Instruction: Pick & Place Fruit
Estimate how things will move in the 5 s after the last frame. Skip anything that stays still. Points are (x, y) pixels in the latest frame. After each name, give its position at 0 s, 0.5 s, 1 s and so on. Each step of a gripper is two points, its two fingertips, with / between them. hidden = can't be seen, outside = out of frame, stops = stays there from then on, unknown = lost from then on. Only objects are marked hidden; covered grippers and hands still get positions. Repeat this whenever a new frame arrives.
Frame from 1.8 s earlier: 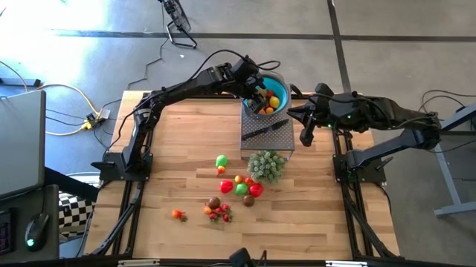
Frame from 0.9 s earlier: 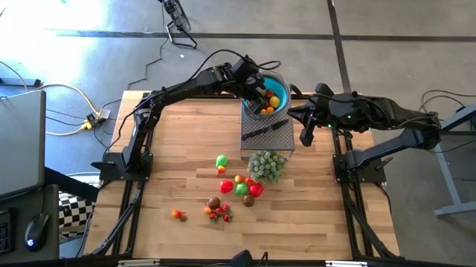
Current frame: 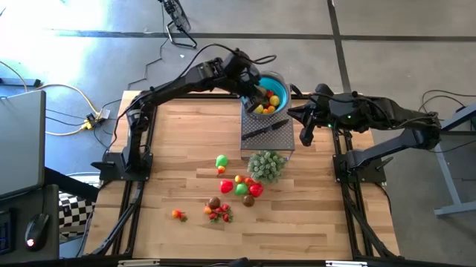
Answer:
robot's left gripper: (262, 95)/(262, 95) (263, 105)/(263, 105) (261, 122)/(261, 122) (237, 134)/(237, 134) (216, 158)/(216, 158) (204, 177)/(204, 177) (202, 176)/(202, 176) (210, 183)/(211, 183) (215, 188)/(215, 188) (209, 195)/(209, 195) (210, 200)/(210, 200)
robot's right gripper: (288, 113)/(288, 111) (288, 113)/(288, 111) (288, 113)/(289, 112) (286, 121)/(287, 119) (283, 126)/(283, 124) (263, 132)/(263, 130) (259, 135)/(259, 134) (263, 142)/(263, 141) stops

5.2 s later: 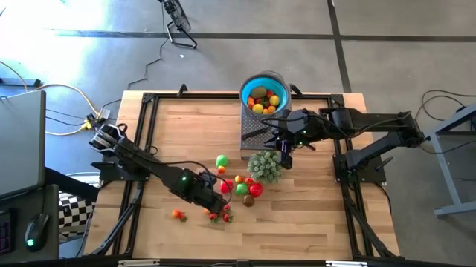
robot's left gripper: (211, 200)/(211, 200) (209, 198)/(211, 199) (206, 196)/(214, 201) (205, 196)/(216, 202) (206, 195)/(218, 201) (209, 198)/(220, 204) stops

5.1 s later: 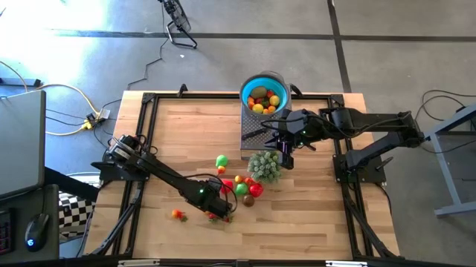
kiwi half: hidden hidden (211, 181) (213, 151) (224, 120) (227, 116) (227, 117) (227, 119) (229, 122) (231, 126) (233, 127)
robot's left gripper: (209, 201)/(218, 205) (199, 192)/(208, 196) (199, 171)/(208, 176) (206, 147)/(213, 153) (225, 116)/(229, 123) (230, 112)/(230, 118) (230, 116)/(228, 122) (231, 117)/(228, 123) (231, 118)/(228, 124) (234, 126)/(232, 132) (236, 127)/(234, 133)
robot's right gripper: (265, 146)/(266, 144) (266, 146)/(266, 144) (267, 146)/(267, 145) (266, 144)/(266, 142) (253, 131)/(253, 129) (248, 114)/(248, 113) (245, 120)/(245, 116) (231, 137)/(233, 112) (227, 135)/(233, 107) (227, 142)/(230, 114) (227, 140)/(230, 113)

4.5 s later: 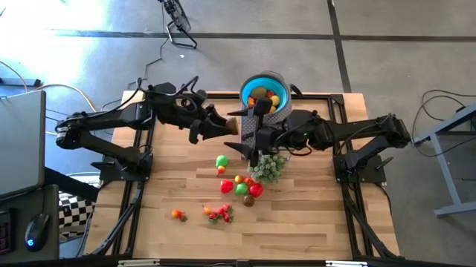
kiwi half: (231, 126) (233, 127) (234, 128) (234, 128) (234, 127) (231, 134) (223, 151) (166, 206) (169, 238) (197, 246) (225, 254)
robot's left gripper: (234, 126)/(232, 132) (236, 127)/(234, 133) (236, 127)/(234, 133) (236, 127)/(233, 133) (236, 126)/(234, 132) (239, 119)/(236, 129) (236, 120)/(232, 129) (199, 136)/(200, 137) (161, 168)/(161, 168) (175, 188)/(175, 188) (202, 222)/(202, 222)
robot's right gripper: (227, 142)/(230, 114) (227, 140)/(230, 113) (227, 137)/(230, 115) (227, 134)/(229, 118) (227, 134)/(229, 118) (228, 133)/(230, 118) (235, 126)/(237, 118) (246, 133)/(246, 131) (245, 131)/(245, 131) (251, 139)/(251, 139) (255, 151)/(255, 151)

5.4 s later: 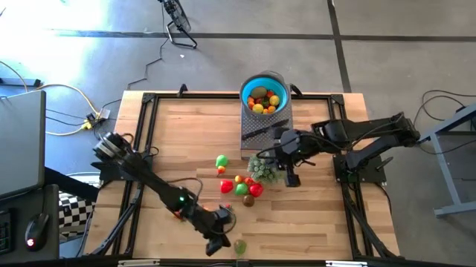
kiwi half: (239, 247) (239, 237) (240, 231) (240, 226) (240, 225) (240, 225) (239, 225) (239, 225) hidden hidden hidden
robot's left gripper: (231, 246)/(231, 246) (238, 240)/(238, 240) (233, 237)/(233, 237) (236, 233)/(236, 233) (241, 224)/(241, 224) (241, 223)/(241, 223) (235, 226)/(235, 226) (240, 221)/(241, 221) (237, 214)/(246, 223) (239, 211)/(250, 223) (238, 217)/(249, 229)
robot's right gripper: (267, 166)/(267, 166) (276, 174)/(276, 174) (283, 186)/(283, 186) (292, 196)/(292, 196) (307, 209)/(307, 208) (314, 212)/(314, 212) (313, 212)/(313, 212) (313, 211)/(313, 211) stops

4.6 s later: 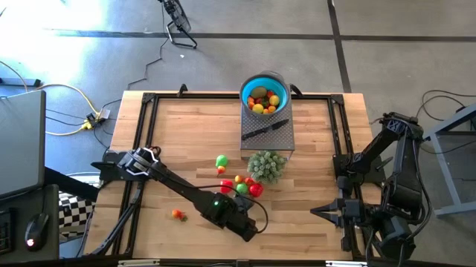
robot's left gripper: (240, 211)/(250, 223) (238, 217)/(248, 229) (238, 219)/(248, 231) (236, 222)/(246, 234) (236, 222)/(246, 234) (235, 222)/(245, 234) (236, 224)/(243, 233) (236, 224)/(243, 233) (237, 224)/(244, 233) (242, 215)/(249, 225) (252, 185)/(258, 195)

